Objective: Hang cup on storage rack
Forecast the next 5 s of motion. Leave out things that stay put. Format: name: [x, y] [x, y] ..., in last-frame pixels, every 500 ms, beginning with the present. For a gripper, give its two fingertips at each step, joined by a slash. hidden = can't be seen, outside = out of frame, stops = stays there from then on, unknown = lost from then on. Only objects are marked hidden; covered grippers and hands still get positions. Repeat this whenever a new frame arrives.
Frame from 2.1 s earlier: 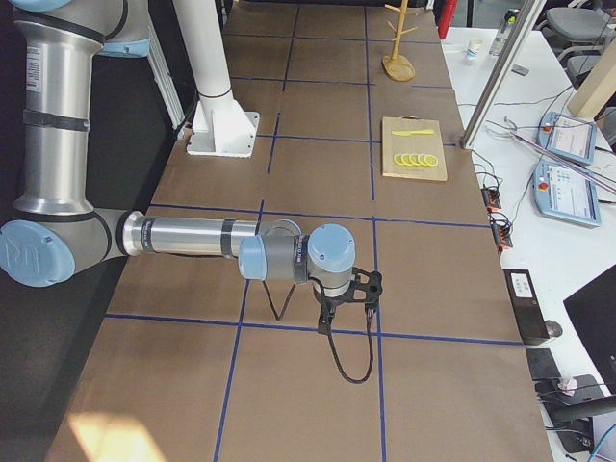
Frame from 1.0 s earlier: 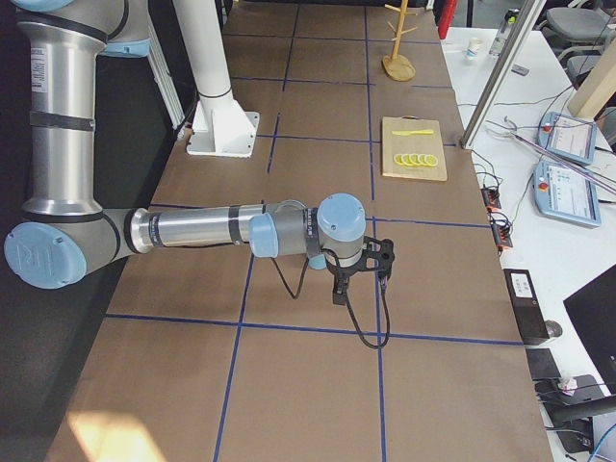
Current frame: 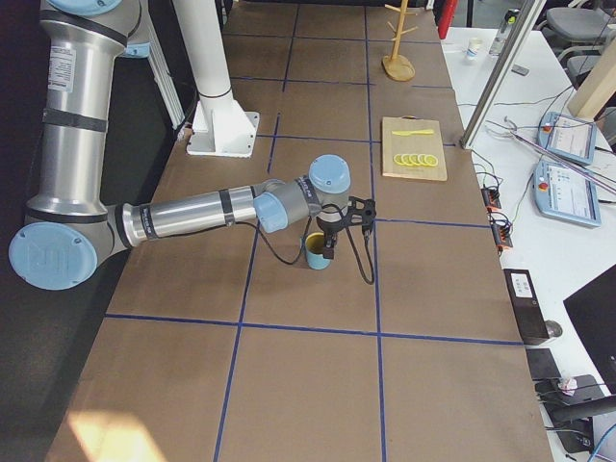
teal cup with yellow inside: [317, 251] [317, 251] [317, 251] [317, 250] [319, 246] [323, 234] [341, 177] [337, 159] [333, 141] [330, 126] [331, 128]
robot's right gripper: [336, 225]/[331, 254] [327, 225]/[322, 252] [322, 233]/[316, 259] [318, 242]/[313, 266] [315, 250]/[312, 263] [316, 242]/[316, 243] [336, 175]/[335, 176] [325, 132]/[325, 133] [324, 123]/[323, 123] stops

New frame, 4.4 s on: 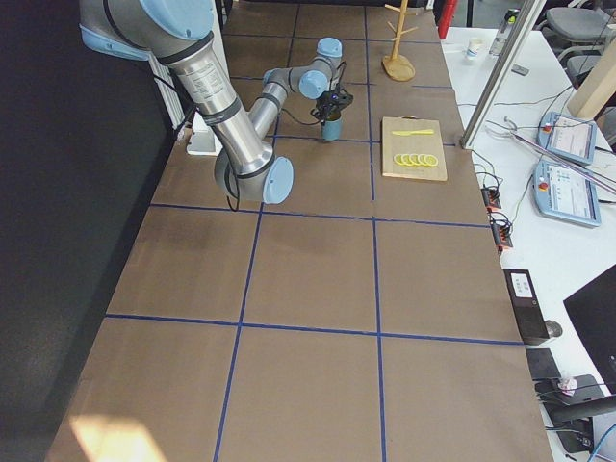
robot's left gripper: outside outside outside outside outside outside [340, 16]/[327, 21] [341, 43]/[324, 46] [344, 70]/[326, 73] [340, 93]/[322, 96] [330, 105]/[311, 109]
robot's right gripper: [323, 123]/[322, 124] [323, 124]/[322, 124] [324, 120]/[322, 121] [327, 113]/[316, 121] [335, 104]/[319, 116] [344, 110]/[328, 124] [351, 131]/[341, 148] [360, 152]/[355, 172] [365, 162]/[360, 184] stops

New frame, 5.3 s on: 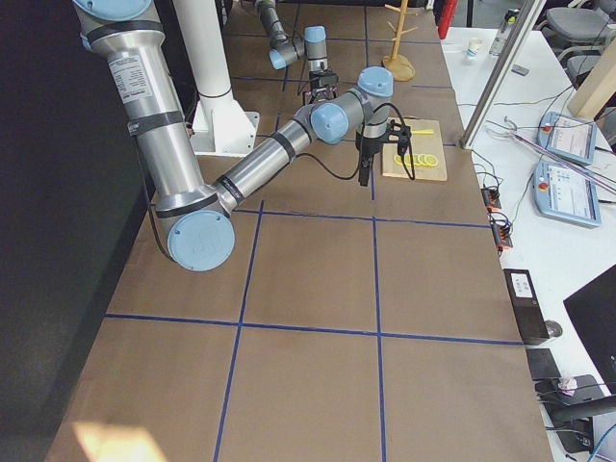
robot's left gripper: [330, 112]/[311, 115] [331, 117]/[312, 120] [331, 118]/[314, 121] [330, 118]/[320, 120] [330, 118]/[321, 120] [330, 117]/[321, 119] [329, 116]/[321, 118] [327, 116]/[322, 117] [327, 112]/[323, 113] [348, 93]/[345, 94] [380, 64]/[378, 65]

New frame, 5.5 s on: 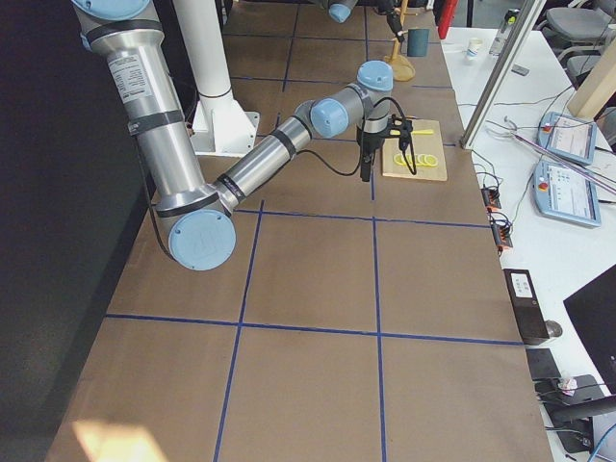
teal cup with yellow inside: [417, 42] [423, 33] [427, 23] [430, 13] [430, 13] [428, 13] [426, 13] [424, 13] [422, 13] [419, 14] [416, 15]
robot's left gripper: [400, 42]/[401, 42] [408, 33]/[411, 31] [415, 20]/[419, 17] [419, 10]/[422, 6] [421, 12]/[424, 7] [420, 13]/[423, 8] [417, 12]/[420, 7] [414, 10]/[417, 5] [413, 11]/[416, 6] [411, 10]/[414, 6] [407, 9]/[409, 5]

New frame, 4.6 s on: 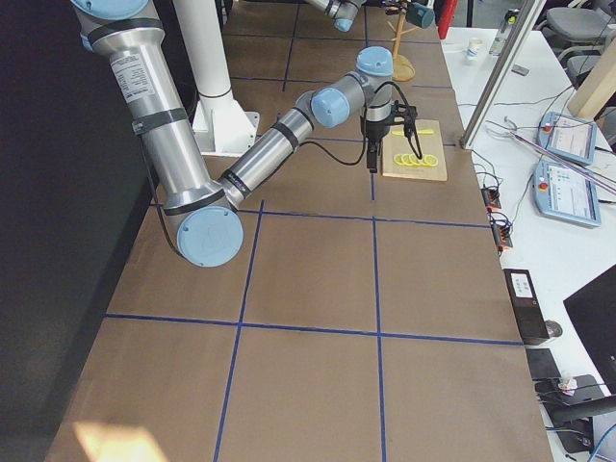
robot's left gripper: [410, 10]/[413, 6] [406, 9]/[409, 5] [405, 10]/[407, 6] [404, 11]/[407, 7] [402, 13]/[407, 5] [397, 14]/outside [393, 2]/outside outside outside outside outside
robot's right gripper: [377, 149]/[373, 171] [378, 149]/[374, 172] [378, 149]/[374, 171] [379, 146]/[376, 169] [379, 146]/[376, 168] [379, 145]/[376, 168] [380, 147]/[376, 169] [379, 153]/[375, 176] [377, 167]/[372, 189] [380, 180]/[374, 202] [377, 199]/[375, 221]

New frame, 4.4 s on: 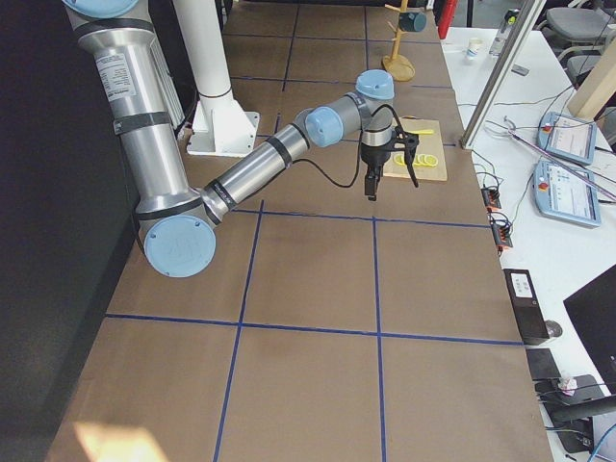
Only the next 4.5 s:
robot's right gripper: [379, 177]/[373, 199] [379, 194]/[376, 217] [364, 230]/[365, 258] [343, 292]/[346, 326] [341, 305]/[344, 340] [338, 296]/[336, 331] [337, 300]/[334, 335] [342, 303]/[336, 338] stops

